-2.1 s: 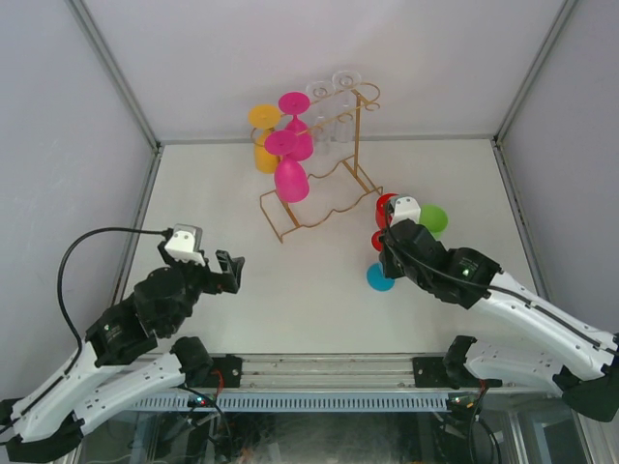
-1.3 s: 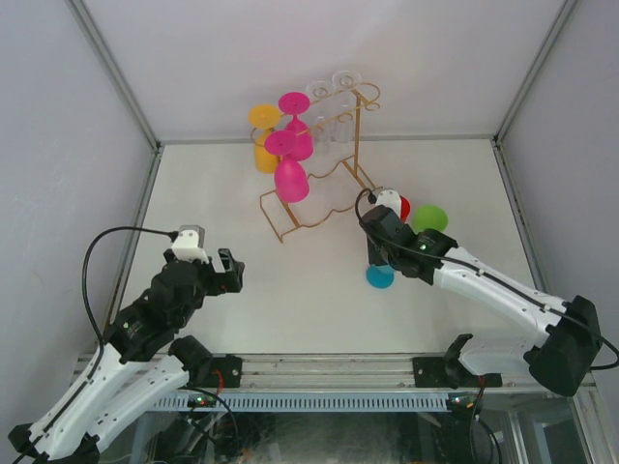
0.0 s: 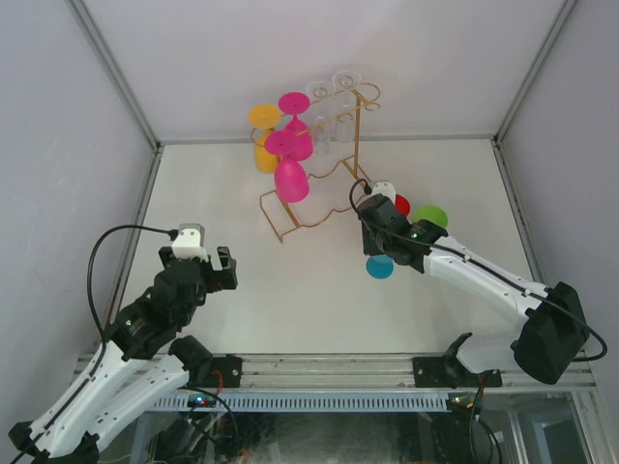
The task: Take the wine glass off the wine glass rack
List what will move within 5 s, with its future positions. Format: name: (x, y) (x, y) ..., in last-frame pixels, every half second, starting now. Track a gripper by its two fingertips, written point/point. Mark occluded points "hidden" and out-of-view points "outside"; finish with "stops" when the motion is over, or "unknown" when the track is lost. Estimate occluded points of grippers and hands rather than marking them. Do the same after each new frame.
robot's right gripper: (368, 241)/(370, 241) (369, 242)/(371, 242) (371, 239)/(371, 239) (370, 238)/(370, 238) (367, 236)/(371, 235) (366, 235)/(371, 234) (365, 228)/(375, 226) (352, 208)/(370, 205) (318, 171)/(333, 174) (291, 147)/(306, 155) (292, 139)/(305, 148)

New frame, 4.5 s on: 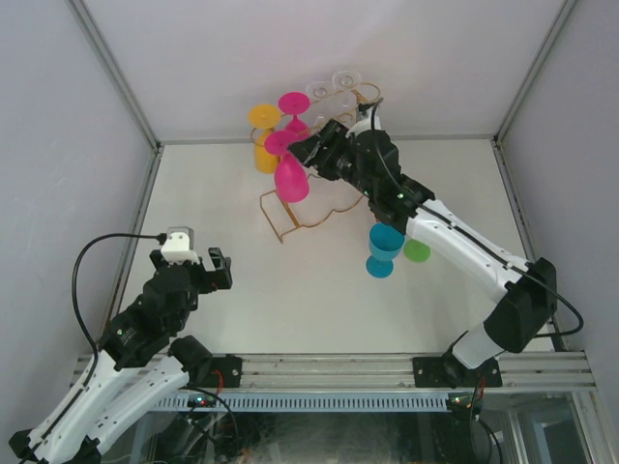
robot's right gripper: (290, 146)/(305, 154) (292, 139)/(304, 148) (298, 133)/(306, 141) (294, 140)/(300, 146) (294, 140)/(297, 144) (293, 141)/(295, 144) (293, 141)/(295, 143) (294, 140)/(295, 141) (294, 139)/(294, 139) (295, 139)/(295, 139) (297, 132)/(297, 132)

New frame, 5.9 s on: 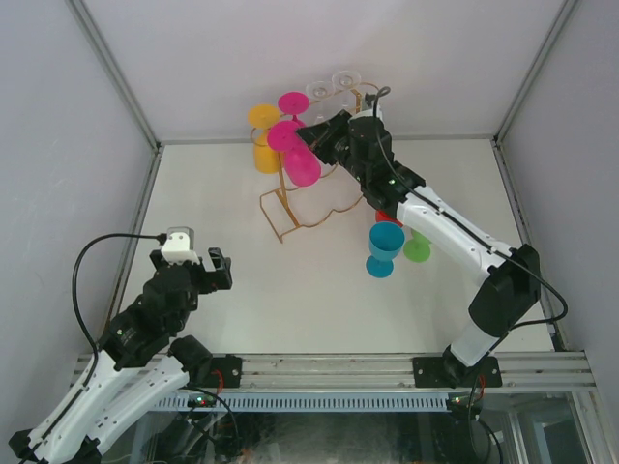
pink wine glass: (295, 156) (294, 156) (293, 159) (292, 157) (293, 159) (294, 162) (296, 175) (306, 221) (320, 260) (317, 268) (316, 271)
robot's left gripper: (190, 259)/(227, 258) (190, 260)/(227, 258) (191, 260)/(228, 258) (191, 260)/(228, 258) (191, 260)/(228, 258) (191, 260)/(228, 258) (191, 260)/(228, 258) (195, 260)/(232, 260) (235, 262)/(263, 263) (287, 274)/(296, 276) (305, 276)/(310, 281)
robot's right gripper: (297, 132)/(297, 132) (297, 131)/(298, 131) (295, 134)/(295, 134) (294, 133)/(294, 133) (294, 134)/(294, 134) (295, 137)/(295, 137) (297, 150)/(297, 150) (312, 209)/(312, 209) (331, 251)/(331, 251) (326, 258)/(326, 258) (326, 260)/(326, 260)

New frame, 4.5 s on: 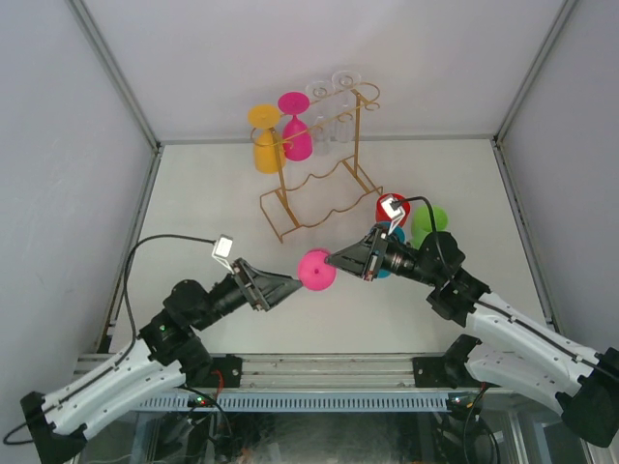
pink wine glass: (316, 269) (316, 271) (318, 271) (320, 267) (318, 270) (316, 268) (317, 268) (317, 270) (301, 269) (296, 276) (313, 303)
robot's left gripper: (292, 277)/(300, 280) (305, 275)/(310, 280) (310, 275)/(311, 277) (310, 277)/(310, 277) (312, 281)/(313, 283) (319, 290)/(320, 292) (318, 292)/(319, 293) (319, 292)/(319, 292) (304, 302)/(304, 302) (290, 322)/(290, 322) (295, 349)/(295, 349)
robot's right gripper: (326, 258)/(326, 258) (326, 260)/(326, 260) (328, 261)/(328, 261) (328, 265)/(329, 264) (326, 272)/(326, 272) (323, 276)/(323, 276) (324, 278)/(324, 278) (325, 281)/(325, 280) (350, 267)/(358, 257) (354, 269)/(362, 261) (346, 270)/(356, 265)

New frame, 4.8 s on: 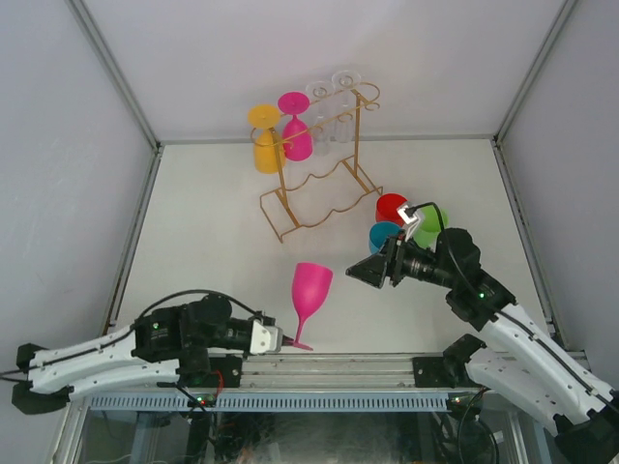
pink wine glass: (309, 297) (314, 304) (314, 305) (315, 311) (316, 315) (317, 316) (319, 314) (321, 307) (341, 294) (379, 285) (414, 271)
robot's left gripper: (293, 343)/(293, 343) (295, 347)/(295, 347) (295, 347)/(295, 347) (294, 352)/(294, 352) (291, 355)/(291, 355) (291, 355)/(291, 355) (291, 349)/(290, 351) (291, 321)/(289, 357) (241, 264)/(273, 287) (216, 265)/(251, 268) (207, 263)/(242, 263)
robot's right gripper: (347, 270)/(357, 264) (343, 269)/(353, 264) (332, 269)/(339, 268) (312, 288)/(316, 286) (314, 296)/(316, 295) (315, 295)/(316, 295) (317, 293)/(317, 293) (319, 292)/(319, 292) (338, 287)/(338, 286) (378, 267)/(379, 267) (418, 260)/(418, 260)

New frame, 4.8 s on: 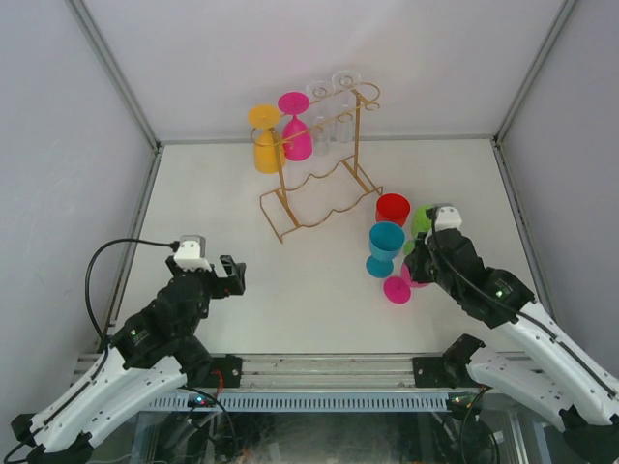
pink wine glass: (410, 273) (422, 269) (420, 263) (420, 262) (422, 264) (422, 263) (421, 260) (422, 261) stops
robot's left gripper: (208, 263)/(242, 263) (207, 263)/(242, 263) (206, 263)/(241, 263) (206, 263)/(242, 263) (207, 263)/(243, 264) (208, 263)/(243, 264) (209, 263)/(244, 264) (210, 264)/(246, 265) (210, 264)/(246, 265) (211, 264)/(246, 265) (224, 243)/(259, 245)
robot's right gripper: (407, 260)/(407, 260) (417, 256)/(417, 256) (414, 250)/(415, 250) (416, 252)/(416, 252) (414, 252)/(415, 252) (413, 251)/(414, 251) (414, 250)/(415, 250) (414, 249)/(414, 249) (412, 249)/(418, 249) (409, 225)/(423, 226) (398, 223)/(420, 222)

